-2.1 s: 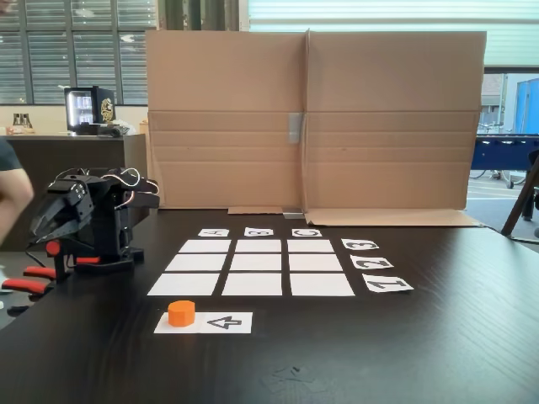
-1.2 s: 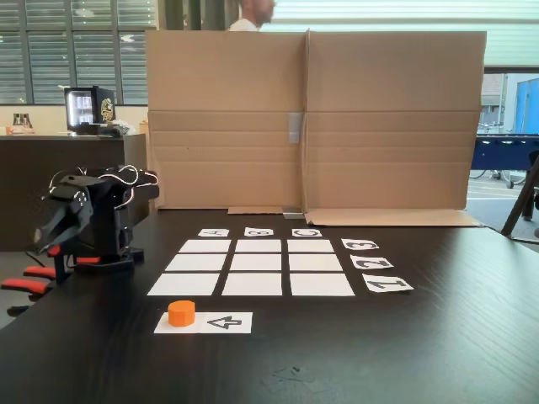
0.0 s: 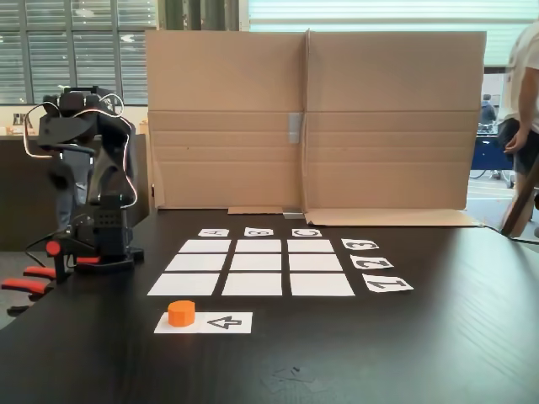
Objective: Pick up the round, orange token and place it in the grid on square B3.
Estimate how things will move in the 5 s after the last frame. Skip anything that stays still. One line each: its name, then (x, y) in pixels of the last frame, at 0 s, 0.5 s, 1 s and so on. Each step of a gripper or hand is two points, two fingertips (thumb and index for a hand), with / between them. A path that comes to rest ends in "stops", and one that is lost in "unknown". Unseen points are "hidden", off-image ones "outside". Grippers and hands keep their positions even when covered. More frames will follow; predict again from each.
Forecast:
round orange token: (181, 314) (181, 314) (181, 314) (181, 314) (181, 314) (181, 314) (181, 314) (181, 314) (179, 307) (210, 234) (224, 223)
gripper: (62, 230)/(76, 225) (73, 237)/(111, 236) (109, 259)/(148, 264) (132, 273)/(171, 284) (147, 291)/(188, 306) (160, 299)/(200, 315) (165, 308)/(206, 325) (172, 313)/(199, 323) (171, 312)/(182, 316) (204, 240)/(217, 237) (230, 188)/(239, 182)

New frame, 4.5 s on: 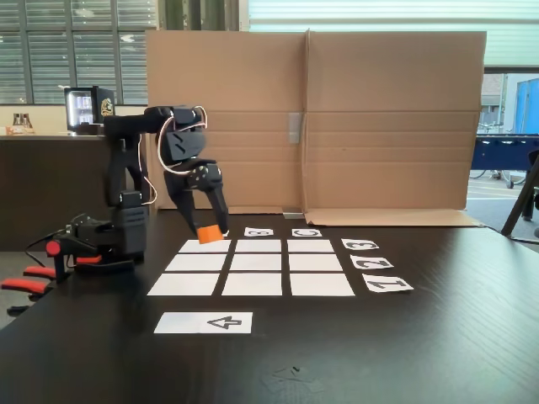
round orange token: (210, 234) (224, 223) (239, 213) (249, 223) (257, 236) (258, 241) stops
gripper: (204, 240)/(217, 237) (230, 188)/(239, 182) (230, 211)/(239, 207) (246, 226)/(255, 224) (249, 239)/(258, 237) (249, 245)/(258, 243) (240, 243)/(276, 234) (243, 231)/(277, 201) (183, 220)/(195, 182) (34, 244)/(34, 244) (33, 245)/(33, 244)

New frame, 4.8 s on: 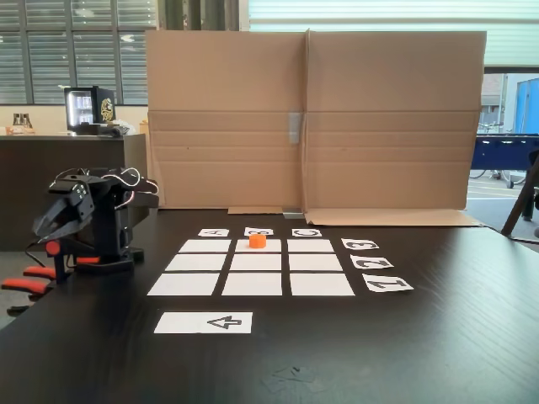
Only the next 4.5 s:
passerby's hand: outside outside outside (488, 91)/(485, 95) outside outside (133, 76)/(131, 80) outside outside outside

